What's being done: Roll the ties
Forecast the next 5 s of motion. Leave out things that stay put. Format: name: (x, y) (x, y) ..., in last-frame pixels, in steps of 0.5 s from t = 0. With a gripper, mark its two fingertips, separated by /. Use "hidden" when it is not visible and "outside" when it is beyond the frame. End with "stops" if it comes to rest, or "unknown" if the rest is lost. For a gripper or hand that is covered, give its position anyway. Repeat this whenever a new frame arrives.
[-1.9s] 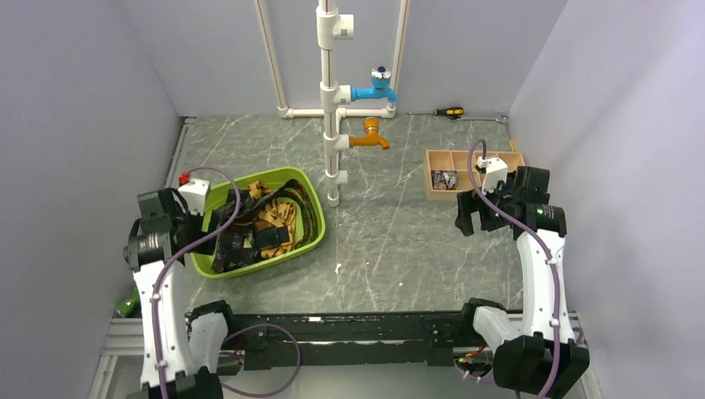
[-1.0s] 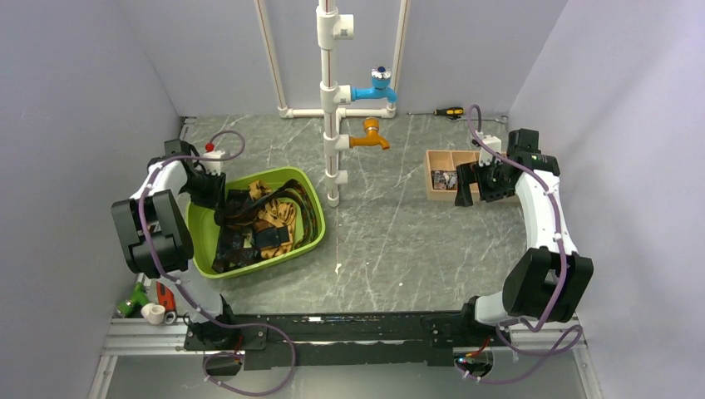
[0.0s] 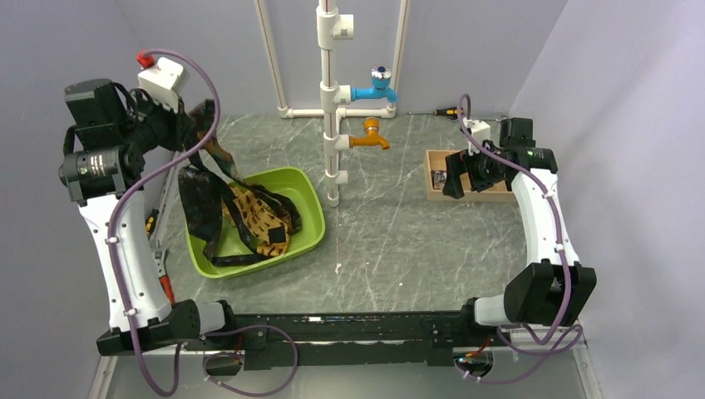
dark brown floral tie: (214, 209) (238, 237) (243, 242) (246, 236) (262, 212) (346, 196) (397, 237) (404, 236) stops
green plastic tub: (256, 222) (256, 222) (256, 222) (256, 222) (256, 222) (256, 222) (256, 223) (252, 213) (242, 176) (238, 162) (238, 162)
yellow patterned tie: (259, 219) (255, 214) (254, 213) (244, 215) (235, 206) (241, 209) (242, 209) (236, 198) (231, 162) (230, 149) (230, 149)
green and orange patterned tie: (245, 188) (278, 219) (285, 225) (287, 225) (289, 225) (283, 225) (283, 225) (282, 213) (269, 179) (263, 166) (263, 166)
robot's left gripper: (194, 119)/(194, 119) (231, 201)/(253, 219) (218, 219)/(239, 232) (251, 209)/(251, 209) (273, 167)/(273, 167) (344, 134)/(344, 134) (319, 204)/(321, 231) (276, 266)/(275, 287) (250, 205)/(257, 223) (338, 234)/(333, 258) (374, 276)/(368, 292)
robot's right gripper: (444, 191)/(470, 181) (443, 194)/(469, 183) (444, 199)/(469, 188) (444, 200)/(470, 188) (444, 199)/(470, 188) (445, 190)/(473, 182) (446, 197)/(474, 191) (443, 211)/(469, 202) (444, 225)/(471, 216) (439, 228)/(464, 224) (430, 228)/(452, 228)

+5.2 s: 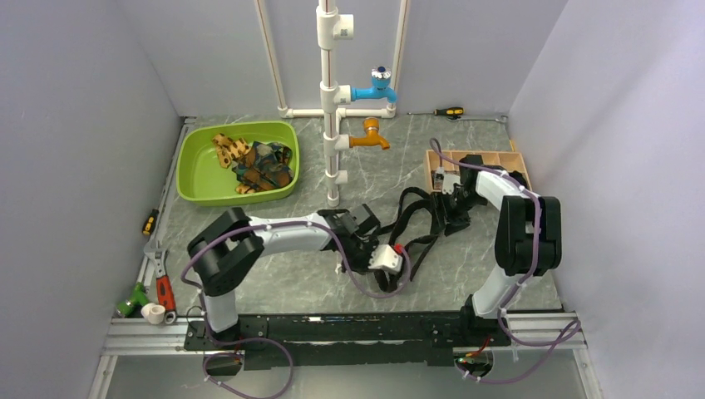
dark brown floral tie: (408, 236) (417, 235) (428, 232) (423, 224) (381, 235) (379, 264) (370, 265) (371, 266) (372, 270) stops
robot's left gripper: (364, 273)/(364, 273) (344, 254)/(338, 279) (393, 285)/(388, 304) (340, 274)/(340, 274) (267, 269)/(257, 293) (269, 235)/(273, 262) (284, 204)/(290, 228) (280, 231)/(280, 231) (257, 281)/(254, 293) (285, 251)/(282, 283) (292, 269)/(290, 279)
robot's right gripper: (432, 234)/(445, 234) (445, 235)/(445, 235) (447, 226)/(447, 226) (457, 210)/(458, 210) (439, 275)/(446, 255) (461, 268)/(473, 257) (469, 275)/(479, 267) (470, 275)/(479, 268) (469, 273)/(479, 266) (470, 273)/(484, 266) (478, 272)/(478, 272)

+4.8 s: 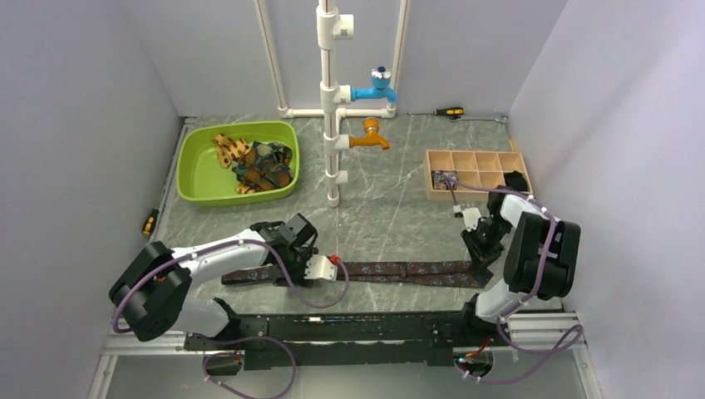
dark brown floral tie: (370, 272) (388, 266) (401, 260) (403, 260) (401, 261) (406, 261) (411, 257) (425, 252) (419, 250) (409, 251) (424, 257)
robot's left gripper: (293, 266)/(290, 283) (288, 255)/(284, 269) (286, 246)/(284, 259) (287, 242)/(285, 259) (280, 243)/(278, 260) (267, 246)/(266, 253) (264, 237)/(262, 253) (278, 212)/(281, 243) (282, 211)/(293, 240) (273, 197)/(294, 219) (290, 205)/(304, 232)
robot's right gripper: (476, 272)/(479, 271) (485, 261)/(485, 261) (511, 247)/(511, 247) (490, 261)/(500, 260) (494, 271)/(494, 271) (497, 272)/(498, 272) (509, 265)/(509, 265) (550, 250)/(550, 250) (507, 238)/(507, 238) (449, 256)/(449, 256) (484, 270)/(484, 270)

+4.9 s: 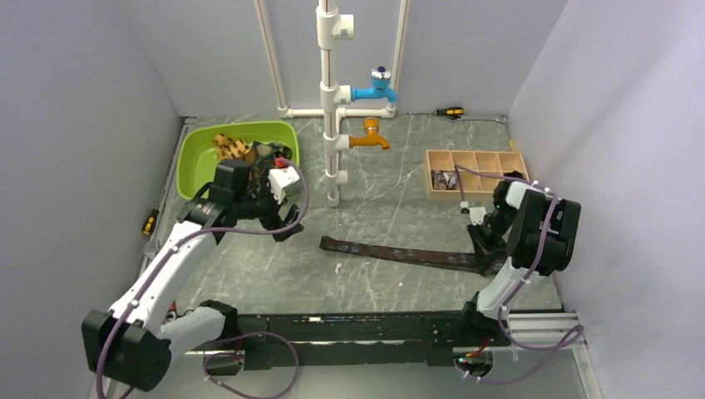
dark brown floral tie: (423, 257) (435, 255) (447, 254) (448, 254) stops
robot's left gripper: (288, 202)/(303, 228) (313, 231)/(319, 262) (328, 233)/(340, 243) (356, 251)/(366, 249) (366, 250)/(377, 241) (364, 250)/(373, 241) (333, 228)/(339, 232) (312, 234)/(323, 245) (312, 238)/(323, 248) (312, 236)/(321, 255) (355, 241)/(353, 268)
robot's right gripper: (479, 269)/(479, 269) (486, 240)/(509, 229) (453, 208)/(478, 199) (454, 201)/(481, 194) (454, 212)/(481, 205) (454, 220)/(481, 211) (439, 211)/(462, 202) (382, 236)/(394, 242) (356, 235)/(364, 246) (359, 240)/(365, 250) (392, 218)/(400, 225)

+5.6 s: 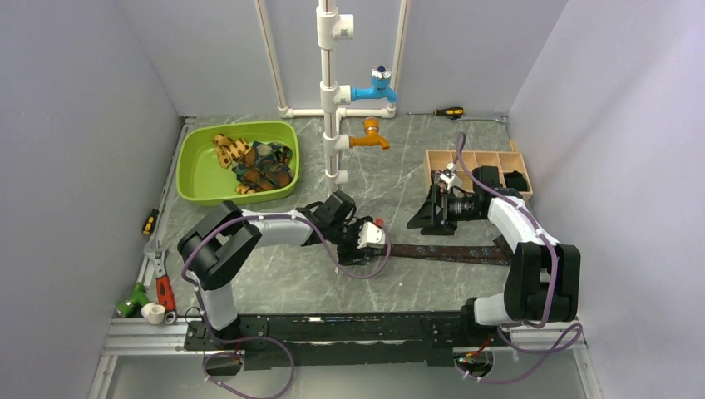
robot's left gripper: (366, 243)/(364, 264) (362, 254)/(362, 262) (361, 251)/(362, 267) (336, 245)/(342, 267) (332, 254)/(339, 259) (340, 259)/(344, 259) (365, 259)/(365, 259) (366, 257)/(366, 258) (373, 252)/(374, 254) (377, 256)/(381, 258) (379, 255)/(382, 257)
robot's right gripper: (408, 224)/(421, 231) (402, 233)/(415, 238) (392, 245)/(398, 247) (380, 255)/(380, 255) (367, 253)/(367, 253) (369, 258)/(369, 258) (368, 259)/(369, 259) (372, 255)/(374, 256) (390, 242)/(396, 246) (389, 244)/(396, 248) (382, 253)/(388, 255)

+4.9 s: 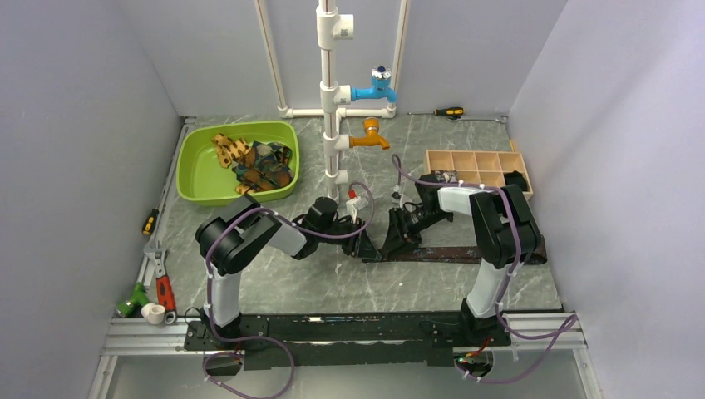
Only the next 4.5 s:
robot's left gripper: (378, 255)/(381, 257) (370, 249)/(377, 261) (370, 247)/(372, 272) (381, 250)/(381, 262) (379, 252)/(379, 262) (366, 249)/(367, 268) (367, 252)/(368, 266) (379, 248)/(380, 259) stops

